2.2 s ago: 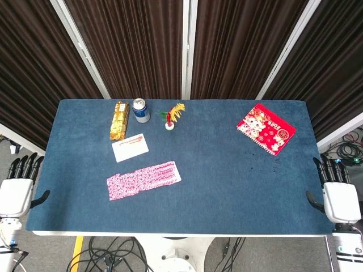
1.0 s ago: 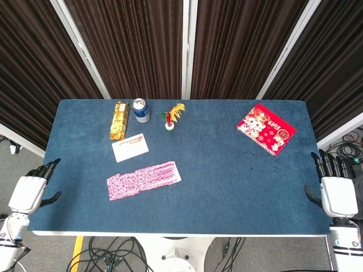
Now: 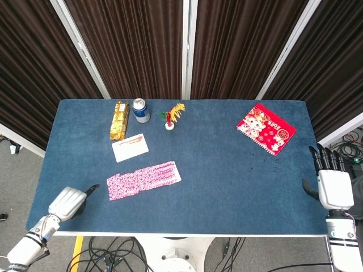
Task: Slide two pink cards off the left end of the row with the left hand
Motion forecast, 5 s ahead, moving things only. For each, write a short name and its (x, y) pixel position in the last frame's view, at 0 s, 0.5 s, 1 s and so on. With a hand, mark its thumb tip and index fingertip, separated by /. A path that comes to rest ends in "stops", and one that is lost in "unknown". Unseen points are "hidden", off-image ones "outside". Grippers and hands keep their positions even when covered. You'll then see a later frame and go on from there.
pink patterned card: (115, 187) (115, 187) (115, 187) (112, 183) (104, 175) (101, 172) (101, 172) (101, 172) (101, 171) (101, 171) (98, 169)
left robot hand: (85, 201)/(99, 185) (99, 200)/(113, 186) (104, 197)/(116, 184) (100, 195)/(112, 181) (91, 187)/(102, 173) (87, 180)/(97, 166) (88, 180)/(98, 166) (88, 182)/(98, 169) (87, 180)/(96, 166) (94, 184)/(105, 171) (89, 183)/(101, 170)

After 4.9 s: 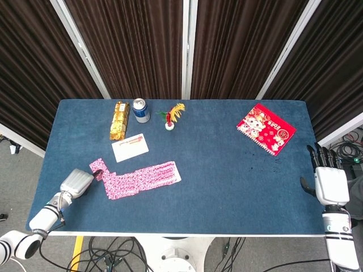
pink patterned card: (99, 169) (95, 165) (93, 159) stops
pink patterned card: (112, 184) (112, 184) (112, 184) (112, 184) (112, 184) (107, 184) (100, 185) (98, 185) (98, 185) (92, 185) (83, 186)
left robot hand: (90, 184)/(102, 171) (86, 180)/(97, 166) (86, 172)/(95, 158) (88, 185)/(100, 170) (95, 193)/(108, 179) (95, 194)/(108, 180) (88, 195)/(100, 181) (80, 196)/(92, 181) (84, 196)/(96, 181) (81, 196)/(93, 182) (73, 197)/(83, 182)

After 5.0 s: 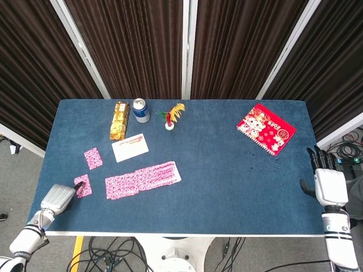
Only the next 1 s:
left robot hand: (73, 197)/(83, 182) (75, 186)/(87, 168) (57, 163)/(45, 138)

